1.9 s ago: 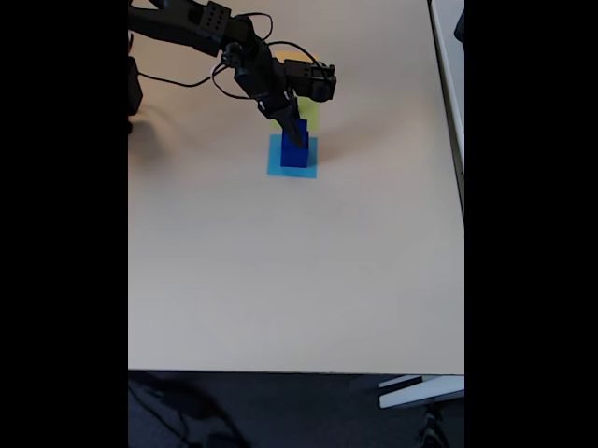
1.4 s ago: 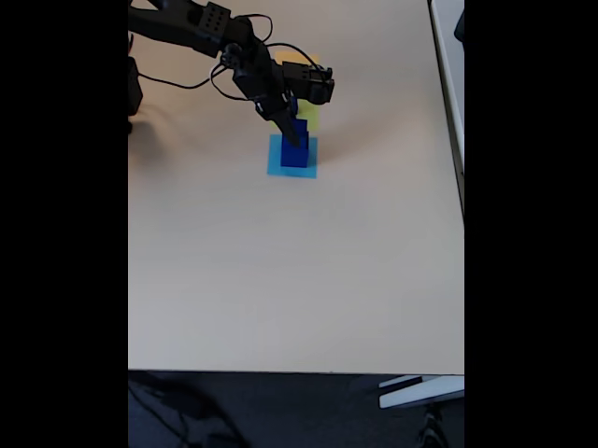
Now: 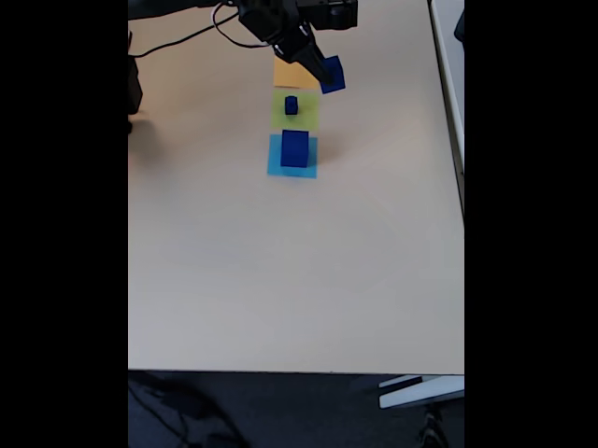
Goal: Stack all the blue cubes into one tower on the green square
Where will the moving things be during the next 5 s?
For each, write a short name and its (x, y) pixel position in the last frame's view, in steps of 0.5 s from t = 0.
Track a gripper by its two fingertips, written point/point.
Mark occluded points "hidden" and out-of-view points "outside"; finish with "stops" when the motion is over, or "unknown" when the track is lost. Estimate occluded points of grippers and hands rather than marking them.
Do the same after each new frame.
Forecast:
medium blue cube: (332, 75) (332, 41) (303, 56) (298, 63) (296, 63) (295, 65) (294, 65) hidden hidden hidden (294, 65)
gripper: (327, 74)/(331, 86) (335, 36)/(337, 50) (306, 48)/(306, 61) (299, 58)/(299, 71) (298, 58)/(298, 71) (302, 55)/(302, 75) (332, 42)/(336, 64) (320, 67)/(323, 84) (311, 78)/(313, 94) (303, 86)/(306, 102) (299, 91)/(302, 105)

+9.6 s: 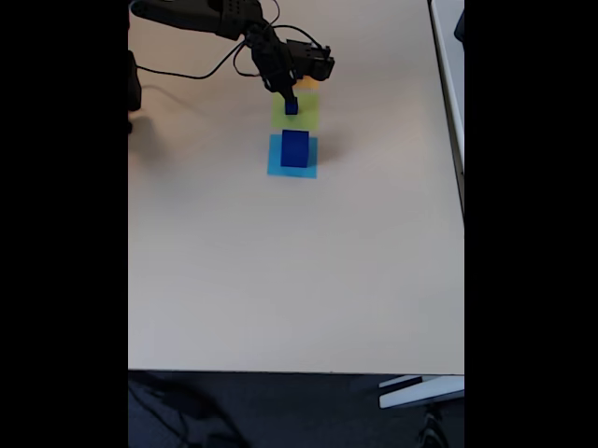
tiny blue cube: (292, 102) (298, 102) (294, 129) (295, 130) (295, 133) (296, 135) (298, 136) stops
gripper: (294, 97)/(294, 99) (298, 101)/(299, 103) (295, 124)/(296, 126) (296, 127)/(296, 129) (305, 128)/(305, 130) (298, 132)/(298, 134) (298, 133)/(298, 136) (303, 132)/(304, 141) (343, 88)/(344, 98) (328, 73)/(328, 83) (310, 87)/(311, 108)

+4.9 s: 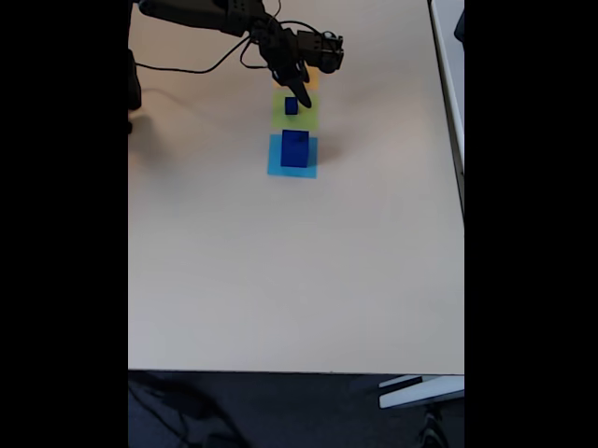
small blue cube: (292, 105) (292, 105) (292, 105) (292, 104) (292, 104) (306, 81) (309, 59) (303, 54) (298, 54) stops
gripper: (312, 84)/(313, 105) (302, 92)/(303, 113) (297, 100)/(298, 117) (298, 99)/(298, 107) (298, 99)/(299, 107) (320, 78)/(320, 85) (318, 58)/(317, 65) (315, 51)/(315, 59) (305, 55)/(305, 63) (303, 53)/(304, 60) (309, 45)/(310, 53)

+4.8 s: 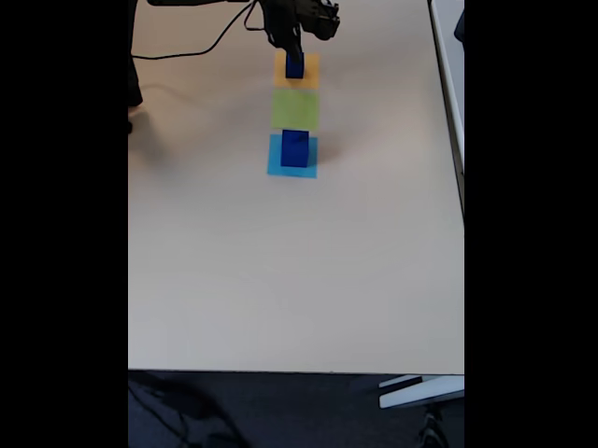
gripper: (302, 52)/(302, 59) (308, 49)/(309, 56) (298, 54)/(298, 61) (307, 47)/(308, 54) (300, 51)/(300, 58) (304, 49)/(304, 56) (303, 51)/(304, 58) (305, 51)/(305, 58) (305, 52)/(305, 59) (305, 52)/(305, 64) (314, 48)/(315, 61)

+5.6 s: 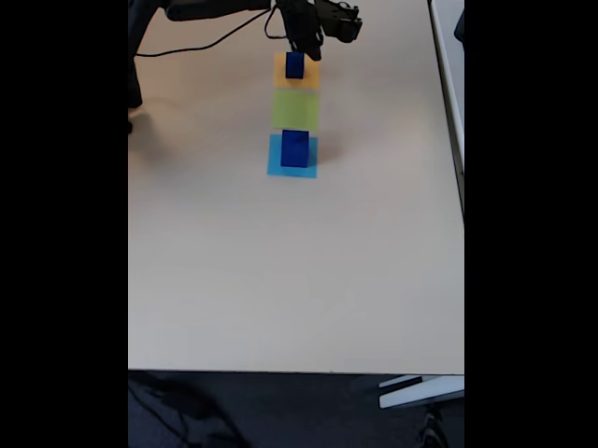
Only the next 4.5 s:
gripper: (321, 56)/(321, 57) (321, 56)/(321, 57) (315, 63)/(315, 63) (313, 65)/(313, 65) (316, 72)/(316, 72) (317, 92)/(317, 92) (307, 110)/(307, 112) (306, 118)/(307, 127) (301, 124)/(302, 133) (300, 128)/(300, 136)

